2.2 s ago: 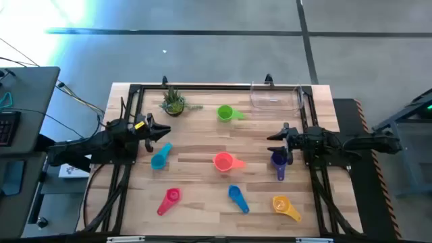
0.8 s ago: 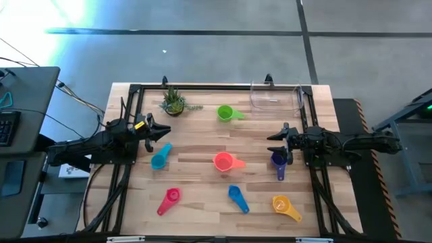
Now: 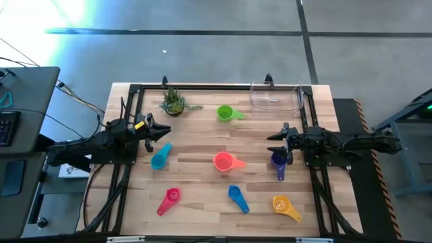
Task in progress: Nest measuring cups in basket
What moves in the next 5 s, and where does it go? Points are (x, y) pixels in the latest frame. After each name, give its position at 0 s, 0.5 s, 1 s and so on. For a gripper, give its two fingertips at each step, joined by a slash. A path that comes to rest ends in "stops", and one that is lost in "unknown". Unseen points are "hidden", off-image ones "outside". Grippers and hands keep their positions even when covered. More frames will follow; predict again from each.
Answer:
robot's left gripper: (171, 128)/(171, 130) (170, 126)/(170, 127) (170, 125)/(170, 127) (170, 124)/(170, 125) (167, 121)/(167, 121) (155, 111)/(154, 112) (151, 107)/(150, 108) (155, 105)/(155, 107) (164, 115)/(165, 117) stops
robot's right gripper: (267, 148)/(266, 139) (267, 148)/(266, 139) (267, 148)/(266, 139) (267, 146)/(266, 139) (269, 135)/(268, 129) (281, 114)/(281, 107) (272, 99)/(277, 91) (246, 100)/(251, 90) (227, 113)/(229, 103) (223, 119)/(225, 110) (224, 123)/(225, 114)

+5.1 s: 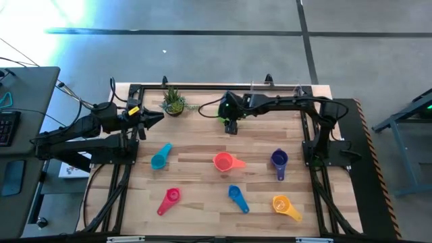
green measuring cup: (229, 113) (229, 113) (229, 113) (230, 114) (230, 115) (232, 116) (233, 118) (231, 125) (229, 145) (229, 151) (228, 157)
robot's right gripper: (224, 123)/(225, 114) (224, 123)/(225, 114) (225, 121)/(226, 112) (227, 123)/(227, 114) (227, 121)/(227, 116) (228, 120)/(228, 119) (231, 121)/(231, 121) (225, 129)/(225, 129) (223, 153)/(223, 153) (225, 165)/(225, 165) (223, 167)/(223, 167)

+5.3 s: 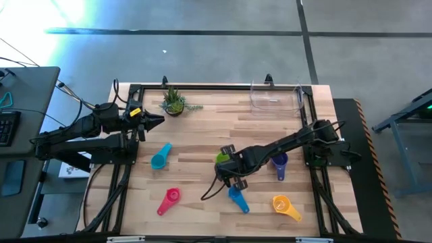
robot's right gripper: (227, 168)/(227, 168) (225, 167)/(225, 167) (226, 167)/(226, 167) (226, 169)/(226, 168) (227, 170)/(225, 166) (227, 169)/(225, 165) (241, 176)/(241, 172) (261, 168)/(263, 164) (269, 151)/(273, 148) (271, 143)/(275, 141) (276, 147)/(279, 146)

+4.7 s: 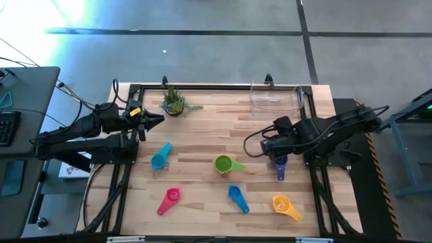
purple measuring cup: (279, 163) (279, 163) (279, 163) (279, 163) (279, 163) (273, 161) (257, 152) (232, 142) (222, 145) (225, 156) (228, 161)
robot's right gripper: (275, 141)/(279, 139) (274, 152)/(278, 150) (273, 160)/(278, 157) (271, 164)/(276, 161) (273, 163)/(274, 163) (269, 163)/(269, 163) (249, 153)/(249, 153) (229, 146)/(229, 146) (222, 149)/(222, 149) (226, 161)/(226, 161) (229, 166)/(229, 166)

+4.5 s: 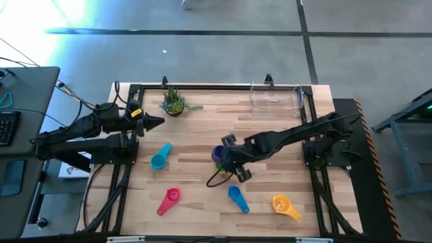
purple measuring cup: (225, 156) (228, 161) (229, 161) stops
robot's right gripper: (226, 161)/(226, 161) (229, 166)/(229, 166) (229, 167)/(229, 167) (230, 168)/(229, 167) (229, 168)/(228, 165) (224, 170)/(223, 165) (224, 172)/(223, 168) (222, 166)/(222, 161) (233, 162)/(235, 157) (252, 174)/(255, 169) (268, 187)/(272, 184)

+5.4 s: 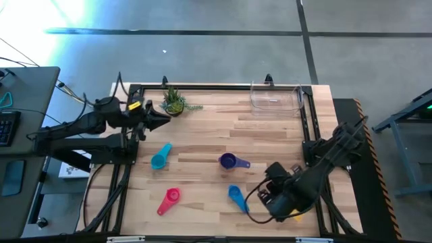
robot's left gripper: (171, 118)/(171, 120) (179, 114)/(178, 116) (183, 117)/(183, 119) (185, 122)/(185, 124) (185, 122)/(185, 124) (185, 122)/(185, 124) (190, 124)/(190, 126) (192, 129)/(193, 130) stops
robot's right gripper: (271, 182)/(275, 179) (270, 168)/(274, 164) (272, 143)/(276, 139) (282, 142)/(285, 138) (284, 163)/(287, 160) (286, 179)/(289, 176) (286, 186)/(288, 183) (286, 194)/(288, 190) (284, 198)/(286, 194) (284, 198)/(285, 196) (282, 196)/(282, 195)

